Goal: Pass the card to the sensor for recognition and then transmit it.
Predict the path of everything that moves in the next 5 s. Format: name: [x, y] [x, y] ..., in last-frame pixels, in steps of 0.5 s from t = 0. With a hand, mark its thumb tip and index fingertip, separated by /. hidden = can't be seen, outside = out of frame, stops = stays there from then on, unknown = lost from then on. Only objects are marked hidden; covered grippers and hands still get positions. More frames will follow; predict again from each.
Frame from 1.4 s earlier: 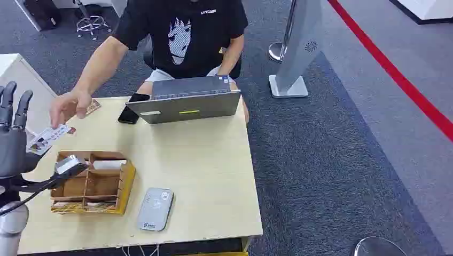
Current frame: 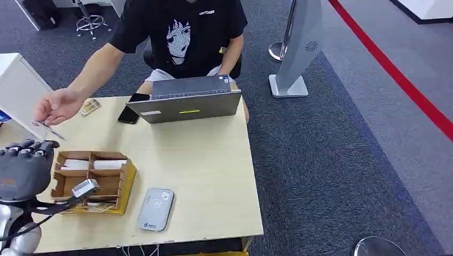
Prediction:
white ID card: [48, 130] [47, 137] [45, 143] [45, 149] [43, 146] [60, 153] [115, 168] [151, 187] [160, 196] [149, 178] [131, 155]
robot hand: [50, 153]/[55, 144] [48, 156]/[49, 134] [47, 158]/[43, 123] [45, 161]/[39, 115] [43, 152]/[44, 142] [62, 159]/[65, 150] [115, 175]/[118, 167] [154, 192]/[159, 184] [163, 199]/[167, 191] [152, 182]/[156, 174] [134, 160]/[139, 152]
human hand on the left: [48, 117]/[36, 122] [46, 125]/[40, 128] [44, 134]/[45, 134] [42, 141]/[48, 140] [60, 123]/[53, 122] [143, 75]/[142, 80] [149, 85]/[146, 89] [148, 86]/[145, 92] [142, 76]/[138, 83] [126, 85]/[119, 93] [111, 97]/[100, 103]
human hand on the right: [215, 78]/[218, 86] [215, 78]/[218, 86] [214, 78]/[217, 86] [214, 78]/[217, 86] [212, 78]/[214, 85] [205, 76]/[204, 83] [200, 76]/[200, 83] [196, 75]/[195, 81] [207, 74]/[207, 81] [213, 75]/[214, 82] [217, 76]/[220, 83]

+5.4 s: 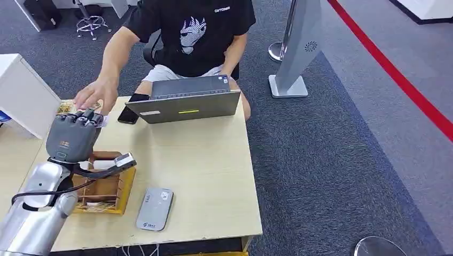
white ID card: [95, 121] [101, 114] [107, 107] [102, 105] [98, 103] [93, 100] stops
beige patterned card: [89, 107] [89, 107] [89, 107] [80, 109] [70, 111] [62, 113] [62, 112] stops
robot hand: [97, 127]/[101, 119] [95, 141]/[97, 120] [93, 156]/[93, 121] [92, 176]/[95, 142] [91, 196]/[97, 162] [89, 214]/[99, 182] [88, 214]/[97, 181] [94, 215]/[102, 182] [95, 214]/[103, 181] [98, 213]/[107, 181] [103, 211]/[110, 187]
human hand on the left: [103, 114]/[82, 108] [109, 108]/[95, 106] [114, 103]/[108, 105] [99, 105]/[92, 108] [84, 108]/[75, 110] [70, 110]/[60, 114] [73, 103]/[64, 120] [73, 104]/[67, 118] [73, 108]/[64, 116] [73, 105]/[70, 116] [72, 108]/[63, 115]

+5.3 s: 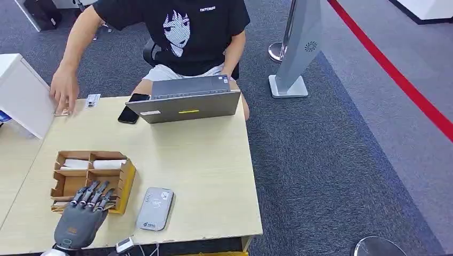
yellow patterned card: [100, 206] [99, 203] [101, 201] [101, 187] [24, 114] [19, 102] [18, 86] [55, 95] [61, 109] stops
robot hand: [105, 211]/[113, 191] [102, 209]/[106, 201] [100, 209]/[105, 202] [94, 200]/[101, 196] [25, 124]/[26, 116] [17, 114]/[18, 105] [21, 116]/[19, 94] [34, 131]/[27, 96] [43, 142]/[35, 112] outside outside
human hand on the left: [71, 110]/[59, 114] [71, 107]/[61, 113] [80, 103]/[76, 114] [86, 95]/[82, 108] [19, 101]/[33, 129] [10, 98]/[25, 110] [18, 80]/[29, 90] [52, 85]/[45, 86] [71, 101]/[59, 105] [75, 97]/[64, 113] [73, 100]/[66, 114]
human hand on the right: [219, 76]/[221, 83] [219, 76]/[221, 83] [220, 76]/[221, 83] [221, 77]/[224, 85] [227, 82]/[231, 91] [225, 81]/[229, 90] [226, 81]/[229, 90] [223, 80]/[225, 88] [219, 76]/[221, 84] stops

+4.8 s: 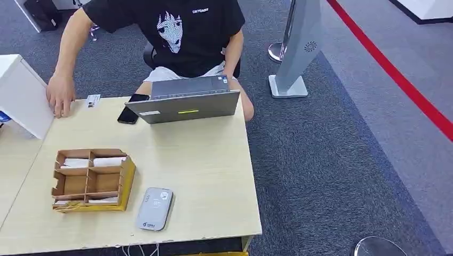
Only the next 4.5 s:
human hand on the left: [73, 100]/[66, 115] [74, 98]/[66, 113] [162, 76]/[159, 84] [196, 57]/[194, 64] [197, 60]/[194, 69] [152, 82]/[140, 97] [137, 97]/[118, 110] [140, 97]/[118, 111] [139, 98]/[118, 111] [131, 96]/[119, 110]
human hand on the right: [221, 76]/[223, 84] [221, 76]/[222, 83] [206, 72]/[204, 78] [194, 64]/[189, 68] [194, 66]/[189, 73] [204, 66]/[201, 75] [198, 68]/[195, 75] [178, 71]/[176, 78] [157, 76]/[152, 84] [150, 79]/[147, 88]

